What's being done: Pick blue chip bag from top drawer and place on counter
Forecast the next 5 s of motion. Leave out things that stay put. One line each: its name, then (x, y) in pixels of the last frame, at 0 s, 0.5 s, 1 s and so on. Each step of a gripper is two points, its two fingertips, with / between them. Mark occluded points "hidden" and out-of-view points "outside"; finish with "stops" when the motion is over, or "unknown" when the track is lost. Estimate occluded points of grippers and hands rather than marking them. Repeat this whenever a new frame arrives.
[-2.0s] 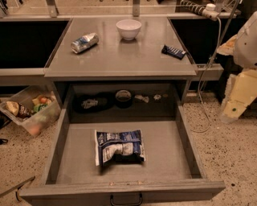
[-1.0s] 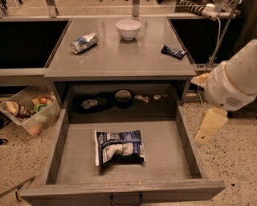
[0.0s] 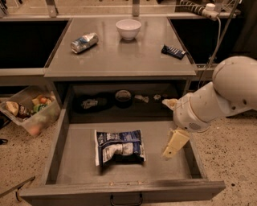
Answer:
blue chip bag: (120, 147) (120, 147) (120, 147) (120, 147) (120, 147) (119, 147) (119, 146) (119, 147) (115, 130) (112, 104) (110, 77)
robot gripper: (163, 102)/(164, 158) (144, 108)/(142, 159) (132, 113)/(129, 162) (126, 118)/(123, 165) (124, 122)/(121, 166) (122, 127)/(118, 167) (120, 132)/(114, 163) (117, 138)/(115, 158) (115, 120)/(114, 139) (113, 93)/(112, 114) (113, 64)/(112, 89)

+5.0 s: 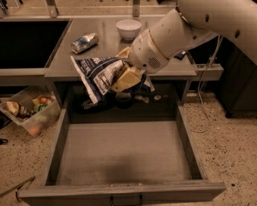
blue chip bag: (110, 77) (114, 68) (124, 47) (126, 36) (129, 25) (126, 27) (115, 34) (113, 44) (115, 52) (116, 56) (116, 56)
robot gripper: (113, 64)/(112, 89) (116, 56)/(115, 80) (126, 37)/(125, 59) (128, 27)/(127, 48) (130, 17)/(128, 37) (127, 19)/(125, 39) (116, 26)/(114, 45) (114, 37)/(113, 54) (115, 44)/(113, 61) (116, 48)/(114, 65) (116, 48)/(114, 65)

